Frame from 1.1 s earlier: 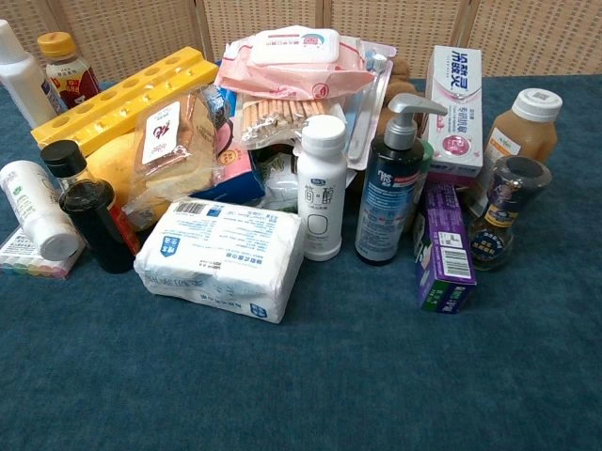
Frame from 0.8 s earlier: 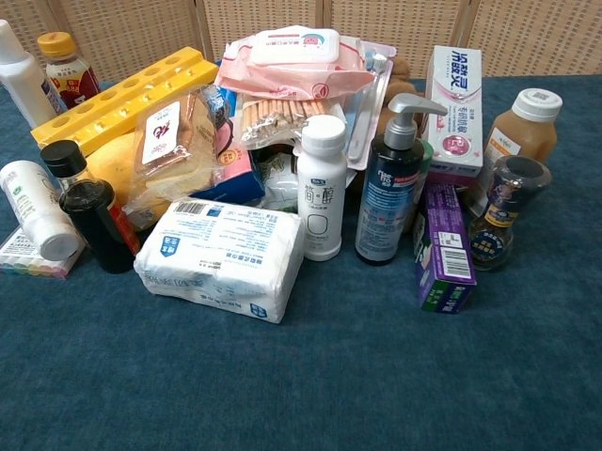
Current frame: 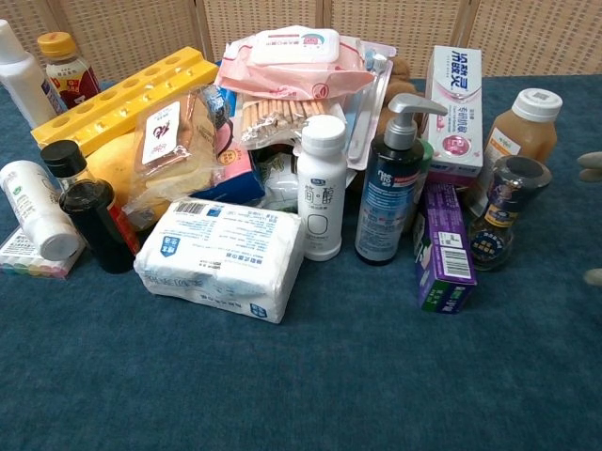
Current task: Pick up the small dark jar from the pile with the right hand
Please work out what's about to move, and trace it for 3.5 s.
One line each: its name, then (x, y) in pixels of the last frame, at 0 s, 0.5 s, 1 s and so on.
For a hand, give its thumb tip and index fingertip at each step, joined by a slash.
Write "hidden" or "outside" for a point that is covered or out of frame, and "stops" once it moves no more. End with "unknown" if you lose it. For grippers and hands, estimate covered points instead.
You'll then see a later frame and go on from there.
small dark pepper grinder jar: (504, 212) (504, 212) (504, 212) (504, 212) (508, 226) (515, 229) (505, 133) (465, 5)
orange juice bottle with white cap: (512, 152) (512, 152) (499, 144) (499, 143) (505, 149) (516, 159) stops
right robot hand: (585, 277)/(578, 160) (537, 267)/(539, 159) (497, 243)/(508, 138) (476, 239)/(504, 137) (466, 229)/(497, 161) (469, 202)/(499, 178) (468, 137)/(502, 115) outside

